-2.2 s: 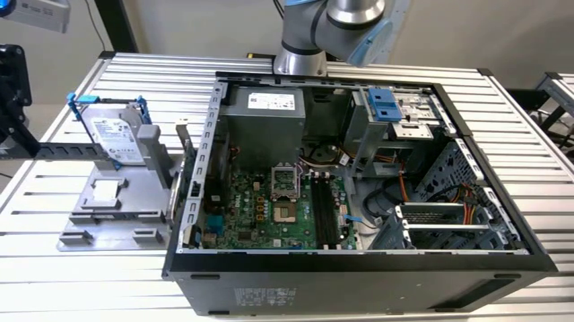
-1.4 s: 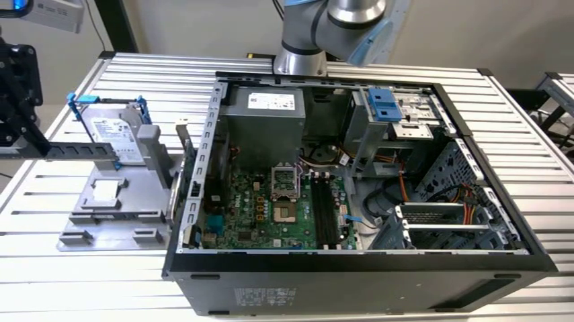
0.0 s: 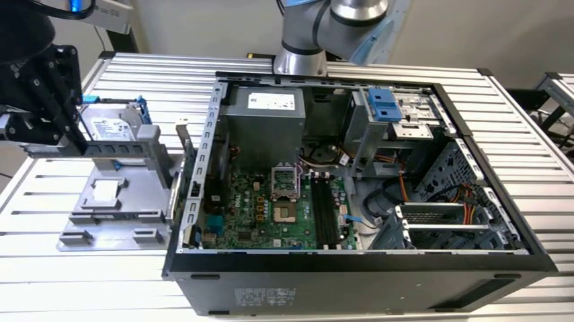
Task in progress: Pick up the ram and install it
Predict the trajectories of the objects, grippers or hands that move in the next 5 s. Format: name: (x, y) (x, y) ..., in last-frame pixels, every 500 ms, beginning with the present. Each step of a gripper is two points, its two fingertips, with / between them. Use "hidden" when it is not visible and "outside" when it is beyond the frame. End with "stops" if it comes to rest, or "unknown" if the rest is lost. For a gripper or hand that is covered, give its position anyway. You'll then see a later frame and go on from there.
dark blue RAM stick: (87, 150) (100, 150) (115, 149) (131, 148) (149, 148) (166, 148) (184, 148) (199, 146) (216, 145) (231, 144) (249, 143)
gripper: (76, 150)/(76, 150) (90, 149)/(90, 149) (106, 149)/(106, 149) (122, 149)/(122, 149) (140, 149)/(140, 149) (156, 149)/(156, 149) (174, 148)/(174, 148) (190, 147)/(190, 147) (206, 146)/(206, 146) (222, 145)/(222, 145) (238, 144)/(238, 144)

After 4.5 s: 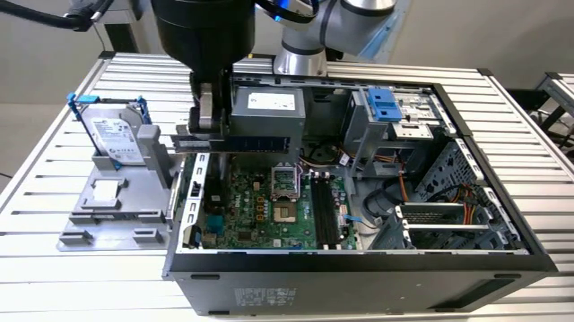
dark blue RAM stick: (231, 144) (249, 143) (266, 142) (277, 142) (292, 141) (306, 141) (320, 140) (335, 140) (349, 140) (362, 140) (375, 140)
gripper: (222, 145)/(222, 145) (238, 144)/(238, 144) (254, 144)/(254, 144) (270, 143)/(270, 143) (284, 142)/(284, 142) (297, 142)/(297, 142) (311, 141)/(311, 141) (324, 141)/(324, 141) (336, 141)/(336, 141) (349, 141)/(349, 141) (363, 140)/(363, 140)

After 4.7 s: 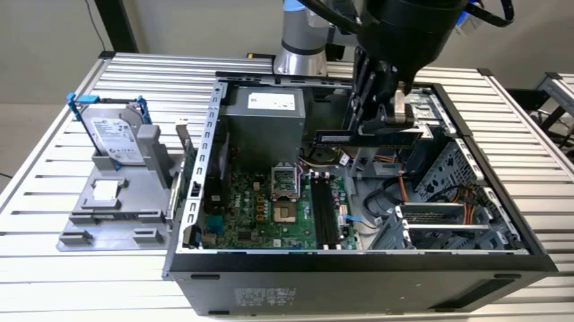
dark blue RAM stick: (368, 140) (381, 140) (390, 140) (398, 140) (397, 137) (395, 135) (392, 131) (386, 126) (383, 124) stops
gripper: (355, 141)/(355, 141) (368, 140)/(368, 140) (381, 140)/(381, 140) (387, 140)/(387, 140) (388, 141)/(388, 141) (387, 140)/(387, 140) (381, 134)/(381, 134) (376, 129)/(376, 129) (373, 126)/(373, 126) stops

